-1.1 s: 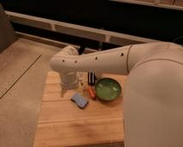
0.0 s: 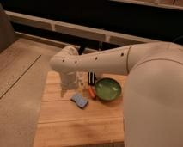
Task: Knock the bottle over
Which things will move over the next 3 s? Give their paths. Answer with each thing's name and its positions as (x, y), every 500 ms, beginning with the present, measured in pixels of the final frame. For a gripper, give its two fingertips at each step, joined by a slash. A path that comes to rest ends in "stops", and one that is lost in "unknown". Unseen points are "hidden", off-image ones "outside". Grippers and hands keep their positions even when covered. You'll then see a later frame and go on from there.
robot's right gripper: (64, 97)/(82, 95) (64, 97)/(82, 95) (64, 97)/(82, 95) (69, 94)/(86, 91) (74, 88)/(89, 85) (82, 90)/(97, 87) (80, 80)/(94, 76)

